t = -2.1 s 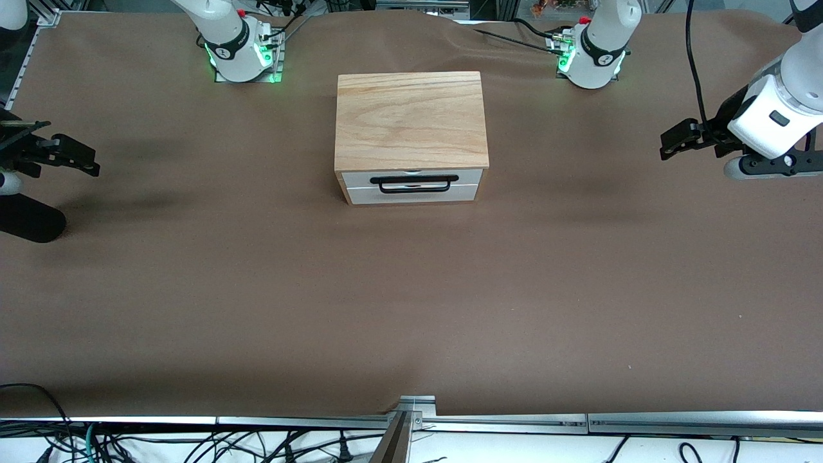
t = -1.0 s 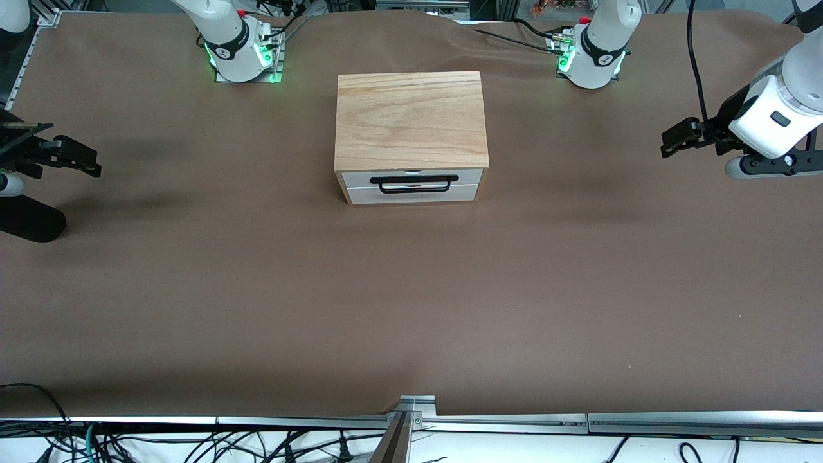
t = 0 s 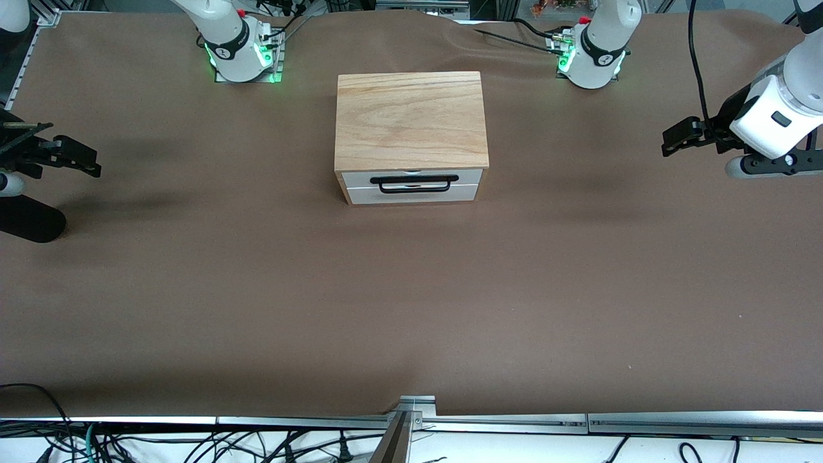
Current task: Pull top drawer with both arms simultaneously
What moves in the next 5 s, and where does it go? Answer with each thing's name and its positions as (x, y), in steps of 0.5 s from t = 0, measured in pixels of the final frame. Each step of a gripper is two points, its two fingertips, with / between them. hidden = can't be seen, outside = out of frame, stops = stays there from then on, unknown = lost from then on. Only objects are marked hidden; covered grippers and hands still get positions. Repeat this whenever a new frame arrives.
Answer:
robot's left gripper: (665, 151)/(715, 148) (665, 147)/(715, 144) (651, 156)/(698, 153) (605, 189)/(644, 187) (541, 204)/(573, 205) (502, 203)/(518, 212) (464, 188)/(468, 204) (440, 180)/(441, 195) (434, 183)/(435, 186) stops
robot's right gripper: (42, 174)/(96, 172) (43, 173)/(96, 172) (77, 187)/(125, 185) (174, 208)/(203, 204) (258, 224)/(267, 218) (325, 221)/(327, 209) (376, 213)/(376, 196) (388, 203)/(389, 184) (392, 199)/(392, 181) (396, 196)/(395, 184) (397, 194)/(396, 181)

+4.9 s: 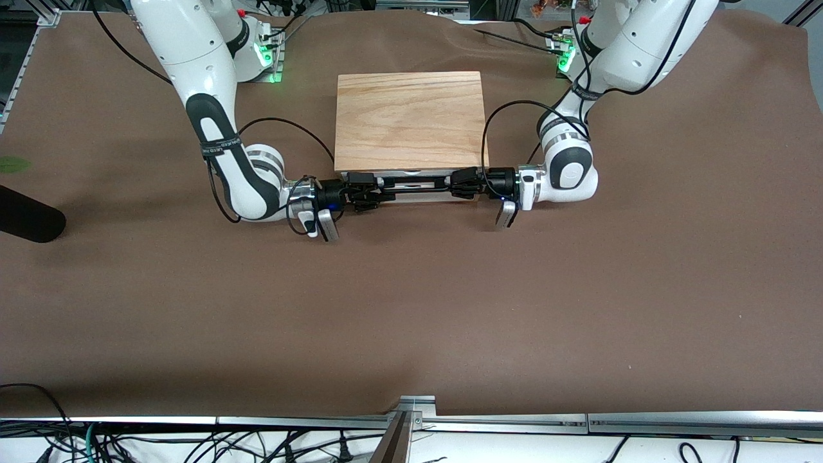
wooden drawer with white front and black handle: (411, 140) (411, 140) (411, 140) (411, 140) (411, 142) (411, 152) (411, 167) (411, 185) (413, 194) (414, 201) (415, 206)
robot's left gripper: (434, 183)/(434, 186) (434, 184)/(434, 186) (434, 184)/(434, 186) (433, 183)/(433, 186) (433, 185)/(433, 187) (435, 195)/(435, 197) (436, 212)/(436, 213) (435, 229)/(435, 230) (436, 245)/(437, 245) (439, 250)/(439, 250) (442, 251)/(442, 251)
robot's right gripper: (397, 194)/(396, 181) (396, 193)/(395, 180) (395, 187)/(394, 182) (395, 185)/(395, 182) (395, 187)/(395, 184) (396, 199)/(396, 196) (396, 216)/(396, 213) (396, 233)/(396, 231) (396, 250)/(396, 247) (398, 255)/(398, 253) (365, 288)/(366, 280)

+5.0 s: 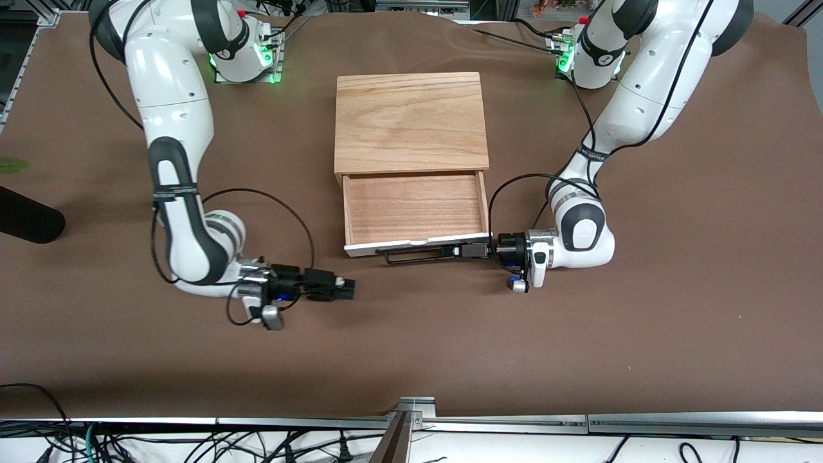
robot's left gripper: (442, 251)/(443, 251) (445, 251)/(445, 251) (445, 251)/(445, 250) (445, 250)/(446, 250) (446, 249)/(446, 249) (453, 259)/(452, 257) (465, 265)/(463, 263) (504, 268)/(505, 269) (560, 226)/(578, 231) (628, 171)/(665, 180) (672, 160)/(719, 167)
robot's right gripper: (358, 293)/(359, 284) (296, 299)/(308, 286) (248, 288)/(271, 275) (227, 286)/(254, 276) (223, 286)/(251, 275) (222, 285)/(250, 275) (216, 283)/(245, 276) (209, 284)/(240, 277) (157, 275)/(195, 268) (34, 225)/(85, 219) (8, 162)/(61, 164)

